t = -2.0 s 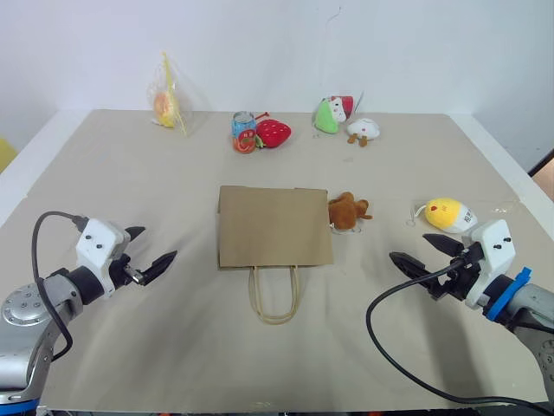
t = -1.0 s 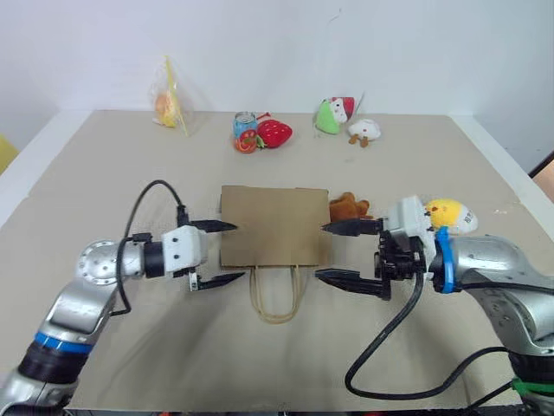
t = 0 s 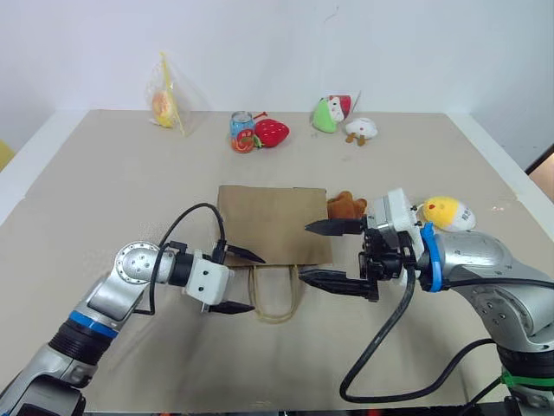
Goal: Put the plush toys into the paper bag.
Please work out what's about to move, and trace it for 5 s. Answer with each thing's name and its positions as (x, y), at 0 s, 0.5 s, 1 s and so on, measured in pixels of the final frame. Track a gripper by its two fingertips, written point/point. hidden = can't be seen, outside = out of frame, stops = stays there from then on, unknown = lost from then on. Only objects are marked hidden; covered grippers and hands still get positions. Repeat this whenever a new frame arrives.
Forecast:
brown paper bag: (274, 227) (274, 227) (274, 227) (275, 224) (275, 216) (274, 211) (273, 207) (272, 200) (267, 197) (259, 193) (258, 185)
left gripper: (266, 263)/(255, 308) (279, 263)/(267, 308) (287, 266)/(279, 304) (280, 268)/(279, 273) (275, 218)/(276, 222) (279, 195)/(280, 199) (283, 168)/(286, 173) (272, 128)/(275, 132) (265, 106)/(269, 108) (243, 95)/(248, 99) (264, 73)/(269, 76)
right gripper: (304, 228)/(298, 276) (301, 229)/(295, 276) (302, 225)/(294, 272) (306, 230)/(297, 273) (308, 244)/(303, 271) (283, 228)/(278, 243) (255, 214)/(252, 220) (258, 220)/(255, 226) stops

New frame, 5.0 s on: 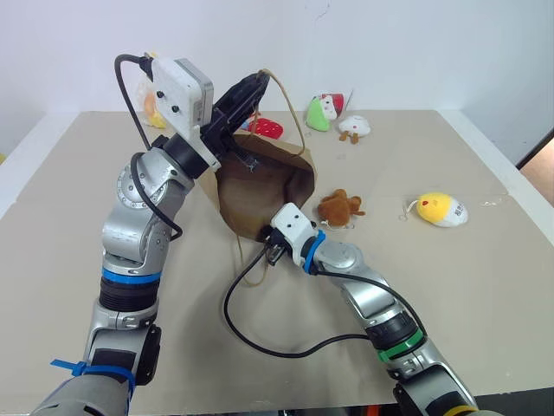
brown paper bag: (258, 185) (257, 188) (253, 194) (258, 191) (255, 189) (256, 188) (258, 188) (259, 188) (260, 188) (267, 189) (274, 191)
brown bear plush toy: (339, 208) (337, 207) (337, 207) (337, 207) (335, 206) (335, 206) (336, 204) (318, 193) (268, 215) (251, 196) (251, 198)
left gripper: (264, 73)/(269, 76) (263, 76)/(268, 80) (244, 132)/(248, 135) (247, 153)/(251, 157) (252, 151)/(256, 154) (251, 146)/(255, 150) (252, 144)/(255, 147) (254, 144)/(257, 147) (256, 140)/(259, 143) (262, 136)/(264, 139) (264, 134)/(267, 138)
right gripper: (257, 221)/(254, 227) (257, 222)/(254, 229) (262, 220)/(258, 226) (280, 223)/(273, 236) (346, 207)/(324, 232) (346, 192)/(323, 221) (338, 202)/(325, 216) (322, 191)/(313, 206) (275, 212)/(266, 228) (254, 194)/(245, 207) (255, 190)/(245, 206)

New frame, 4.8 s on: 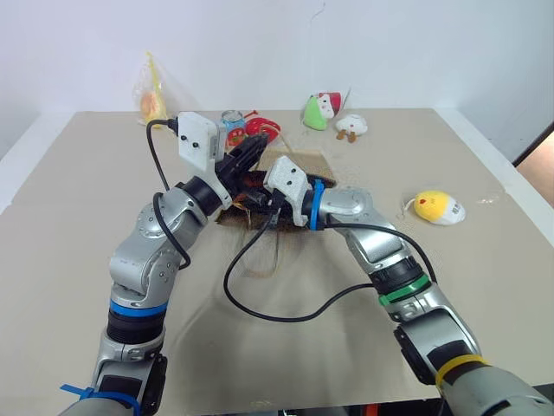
brown bear plush toy: (250, 193) (251, 205) (250, 208) (247, 211) (250, 213) (252, 214) (251, 214) (254, 211) (258, 209) stops
yellow and white plush toy: (440, 208) (440, 208) (440, 208) (440, 208) (441, 209) (432, 202) (352, 212) (300, 212) (288, 191) (284, 188) (283, 190)
right gripper: (248, 190)/(241, 201) (264, 191)/(251, 212) (345, 166)/(327, 201) (444, 186)/(408, 195) (446, 194)/(421, 205) (438, 193)/(423, 205) (360, 202)/(350, 214) (307, 202)/(298, 214) (296, 183)/(287, 192) (292, 172)/(274, 197) (300, 205)/(282, 226)

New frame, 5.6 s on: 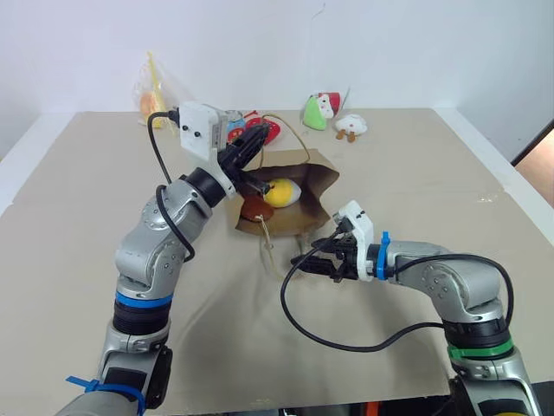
brown bear plush toy: (257, 208) (257, 208) (252, 198) (267, 209) (277, 207) (288, 202) (290, 201) (290, 201) (287, 198) hidden hidden
yellow and white plush toy: (281, 192) (281, 192) (282, 189) (293, 193) (295, 193) (297, 193) (297, 192) (296, 192) (294, 190) hidden hidden
left gripper: (267, 124)/(269, 127) (266, 123)/(269, 126) (264, 123)/(267, 127) (265, 114)/(267, 117) (250, 138)/(265, 147) (241, 136)/(268, 154) (239, 146)/(267, 170) (243, 162)/(270, 193) (233, 169)/(263, 202) (232, 177)/(262, 208) (240, 180)/(273, 205)
right gripper: (311, 244)/(291, 261) (301, 247)/(296, 254) (297, 218)/(294, 222) (315, 172)/(313, 177) (306, 169)/(301, 176) (347, 148)/(324, 168) (382, 122)/(365, 139) (339, 173)/(332, 182) (291, 201)/(289, 205) (278, 190)/(276, 193) (275, 190)/(273, 193)

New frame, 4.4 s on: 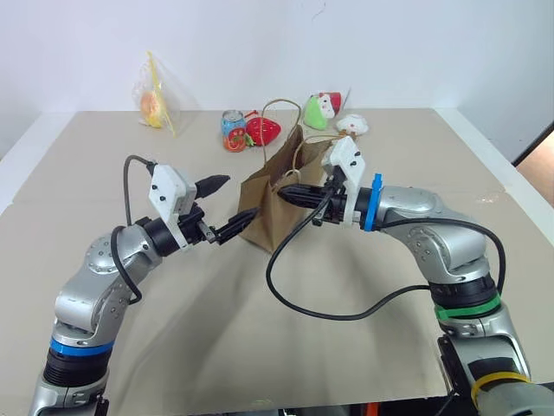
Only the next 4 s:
brown paper bag: (283, 191) (283, 190) (283, 188) (281, 187) (282, 197) (291, 235) (294, 270) (287, 284) (281, 284)
left gripper: (230, 177)/(260, 208) (238, 180)/(271, 206) (244, 180)/(275, 198) (248, 179)/(264, 186) (248, 187)/(251, 190) (248, 211)/(249, 215) (248, 238)/(248, 243) (243, 247)/(242, 267) (236, 232)/(235, 277)
right gripper: (279, 190)/(277, 193) (275, 190)/(274, 193) (274, 190)/(272, 193) (280, 190)/(278, 193) (319, 179)/(317, 182) (350, 170)/(348, 174) (367, 166)/(365, 170) (358, 168)/(361, 189) (352, 169)/(357, 206)

